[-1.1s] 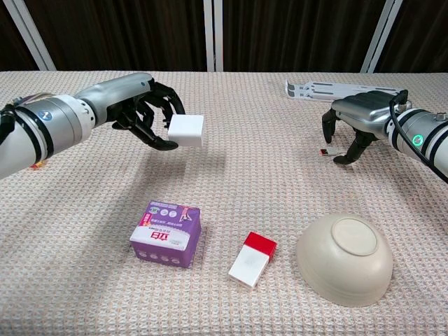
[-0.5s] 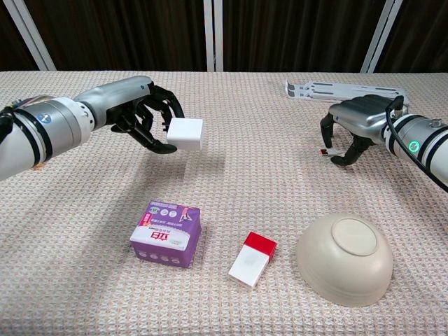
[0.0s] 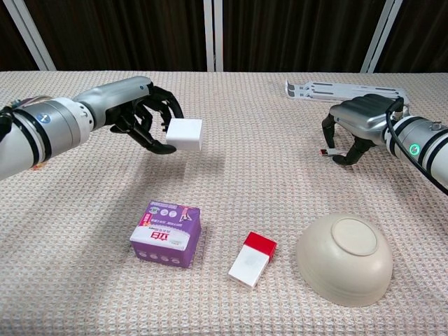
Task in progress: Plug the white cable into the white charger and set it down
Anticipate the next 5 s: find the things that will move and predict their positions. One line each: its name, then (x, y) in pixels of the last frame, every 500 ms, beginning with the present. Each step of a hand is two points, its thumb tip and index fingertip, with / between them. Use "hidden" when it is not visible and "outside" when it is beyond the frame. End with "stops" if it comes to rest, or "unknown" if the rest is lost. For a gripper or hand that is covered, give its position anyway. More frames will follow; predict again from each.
white charger: (184, 134) (182, 134) (178, 120) (176, 98) (190, 85) (198, 77) (201, 78) (206, 79) (207, 81) (205, 83) (205, 85)
white USB cable: (384, 153) (382, 152) (387, 132) (395, 108) (391, 118) (355, 131) (348, 133) (343, 137) (338, 140) (332, 143) (328, 146)
left robot hand: (174, 150)/(181, 121) (172, 149)/(179, 121) (167, 135)/(175, 106) (166, 114)/(173, 84) (181, 101)/(185, 72) (190, 93)/(192, 65) (192, 94)/(194, 66) (197, 95)/(198, 67) (198, 96)/(199, 68) (195, 98)/(197, 69) (196, 100)/(197, 71)
right robot hand: (335, 159)/(332, 148) (332, 157)/(329, 147) (336, 134)/(332, 124) (337, 99)/(332, 88) (302, 77)/(298, 66) (260, 83)/(257, 72) (249, 81)/(247, 71) (243, 84)/(240, 73) (241, 87)/(237, 76) (237, 90)/(234, 78) (234, 91)/(232, 80)

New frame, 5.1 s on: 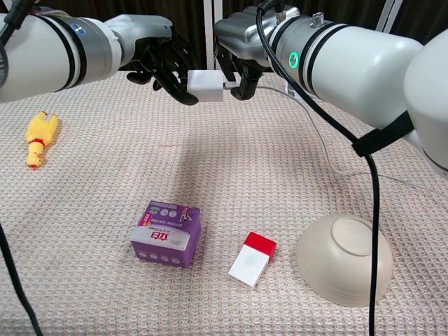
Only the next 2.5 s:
white charger: (205, 85) (206, 87) (205, 87) (202, 100) (197, 128) (190, 137)
white USB cable: (328, 146) (330, 147) (326, 148) (321, 157) (325, 171) (324, 170)
left robot hand: (196, 101)/(197, 71) (199, 103)/(198, 74) (196, 102)/(197, 73) (193, 115)/(196, 86) (180, 132)/(185, 104) (143, 106)/(150, 69)
right robot hand: (233, 92)/(231, 81) (232, 91)/(230, 81) (238, 96)/(225, 71) (253, 116)/(219, 43) (282, 116)/(256, 32) (377, 87)/(389, 0)

